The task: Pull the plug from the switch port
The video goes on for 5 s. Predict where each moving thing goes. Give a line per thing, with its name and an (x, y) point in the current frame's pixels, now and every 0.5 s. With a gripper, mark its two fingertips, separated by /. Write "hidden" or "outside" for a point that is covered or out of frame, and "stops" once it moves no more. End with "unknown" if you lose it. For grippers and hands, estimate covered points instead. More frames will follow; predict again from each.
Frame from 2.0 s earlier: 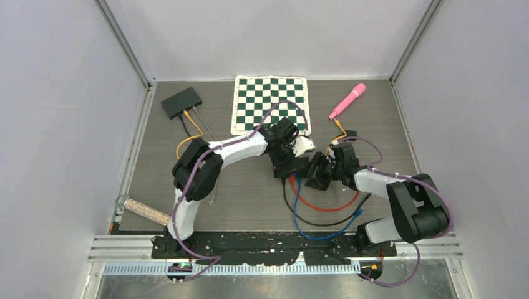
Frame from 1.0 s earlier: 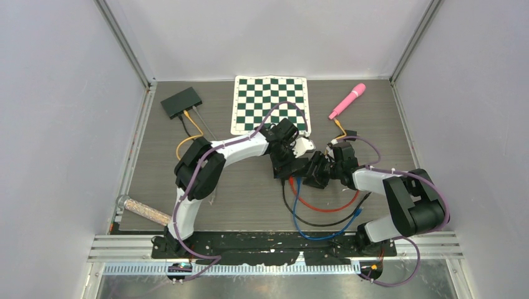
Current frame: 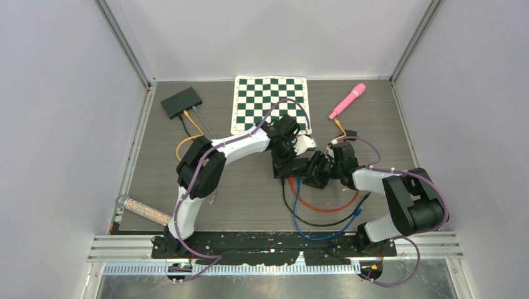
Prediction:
robot's right gripper: (296, 174)/(303, 182) (296, 174)/(303, 181) (297, 174)/(300, 178) (298, 173)/(299, 175) (301, 171)/(305, 176) (300, 172)/(303, 176) (299, 172)/(302, 176) (298, 173)/(301, 179) (299, 173)/(304, 181) (317, 159)/(328, 168) (332, 148)/(349, 158)

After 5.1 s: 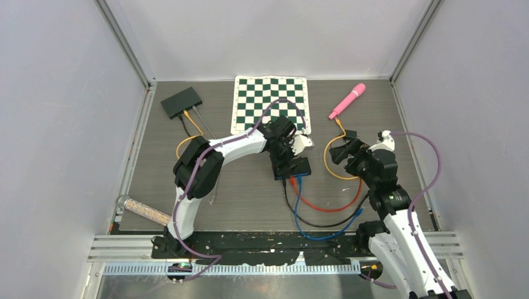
robot's right gripper: (331, 150)/(347, 160) (312, 175)/(323, 186) (300, 176)/(309, 186) (320, 156)/(334, 169) (360, 127)/(378, 143) (335, 161)/(352, 177) (318, 181)/(330, 194) (312, 182)/(320, 192) (300, 176)/(306, 183) (299, 174)/(303, 179) (299, 174)/(301, 177)

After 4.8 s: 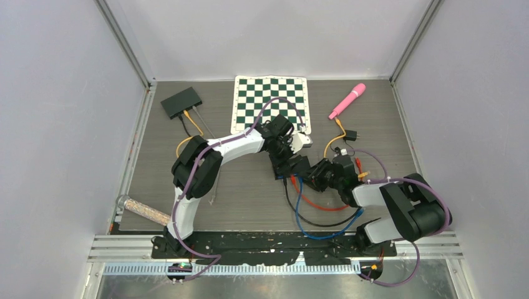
blue ethernet cable: (313, 238) (313, 237) (313, 237) (313, 238) (314, 242) (313, 232) (316, 207) (322, 178) (323, 173) stops
robot's left gripper: (284, 163)/(289, 176) (283, 163)/(289, 175) (283, 163)/(289, 175) (285, 165)/(291, 177) (284, 164)/(290, 176) (283, 162)/(289, 176) (280, 163)/(288, 179) (280, 153)/(291, 171) (273, 153)/(285, 171) stops
robot's right gripper: (299, 174)/(302, 178) (299, 174)/(301, 176) (300, 175)/(301, 177) (302, 178)/(303, 180) (303, 182)/(304, 183) (309, 174)/(310, 175) (333, 157)/(334, 158) (359, 116)/(360, 117) (334, 104)/(335, 105) (325, 105)/(327, 106) (324, 104)/(339, 109)

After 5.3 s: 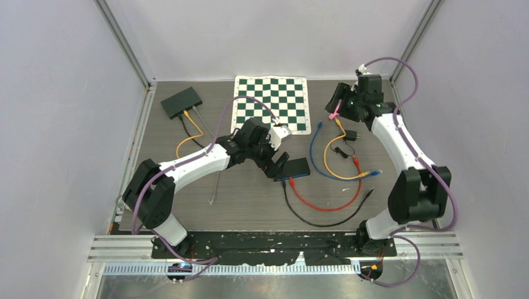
robot's left gripper: (270, 155)/(282, 172) (266, 153)/(280, 170) (262, 152)/(277, 169) (250, 147)/(269, 162) (241, 143)/(263, 154) (239, 141)/(262, 151) (242, 142)/(264, 152) (263, 149)/(278, 165) (272, 160)/(281, 180) (272, 164)/(280, 183) (273, 167)/(279, 181)
robot's right gripper: (326, 109)/(341, 114) (321, 133)/(334, 137) (299, 139)/(304, 140) (312, 141)/(316, 141) (297, 148)/(303, 148) (309, 147)/(314, 147) (304, 141)/(314, 143) (303, 167)/(313, 171) (301, 169)/(310, 173) (300, 171)/(309, 175) (297, 177)/(303, 181)

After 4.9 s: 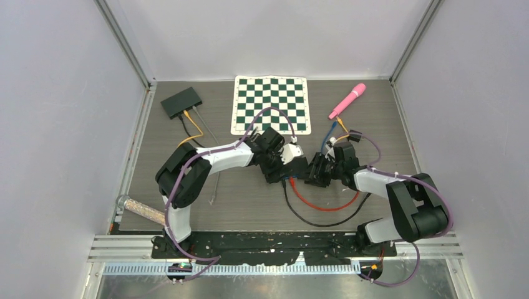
robot's right gripper: (298, 177)/(304, 181) (291, 176)/(295, 180) stops

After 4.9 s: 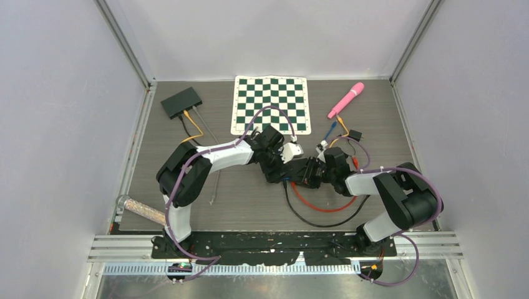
red ethernet cable: (333, 211) (333, 211) (334, 212) (338, 214) (343, 205) (353, 193) (355, 185) (345, 181) (336, 178) stops
robot's left gripper: (274, 168)/(279, 182) (274, 168)/(280, 182) (274, 168)/(279, 182) (274, 169)/(280, 182) (269, 169)/(278, 188) (269, 157)/(282, 175) (268, 157)/(282, 175) (264, 162)/(278, 179) (262, 160)/(276, 178) (269, 156)/(281, 174) (272, 162)/(282, 181)
robot's right gripper: (290, 180)/(292, 182) (290, 181)/(292, 182) (291, 182)/(293, 183) (295, 190)/(297, 191) (310, 167)/(312, 168) (354, 133)/(357, 134) (345, 117)/(348, 118) (328, 103)/(336, 107) (328, 109)/(344, 115) (315, 159)/(326, 165) (301, 176)/(311, 182)

